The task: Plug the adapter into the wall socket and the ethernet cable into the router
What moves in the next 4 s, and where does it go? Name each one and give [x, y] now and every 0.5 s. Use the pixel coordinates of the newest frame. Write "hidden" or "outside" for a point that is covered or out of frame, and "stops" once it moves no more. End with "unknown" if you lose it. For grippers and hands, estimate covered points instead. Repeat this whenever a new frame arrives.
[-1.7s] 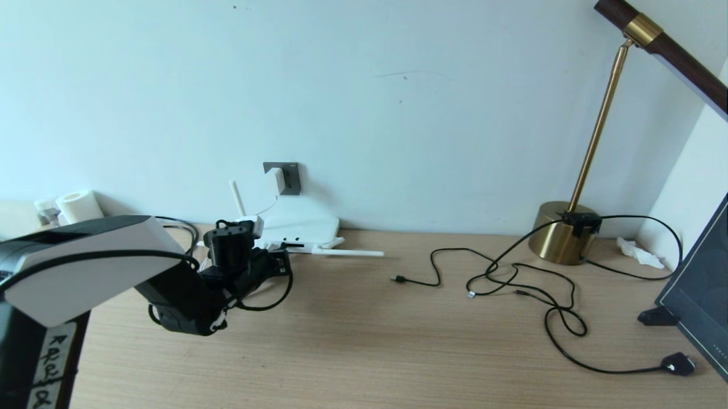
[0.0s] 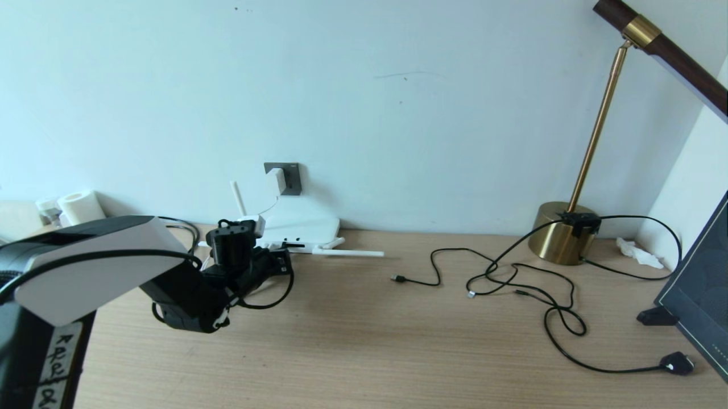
robot's left gripper: [273, 252] [274, 252] [273, 251] [274, 255] [276, 259] [276, 255] [237, 211] [33, 321] outside

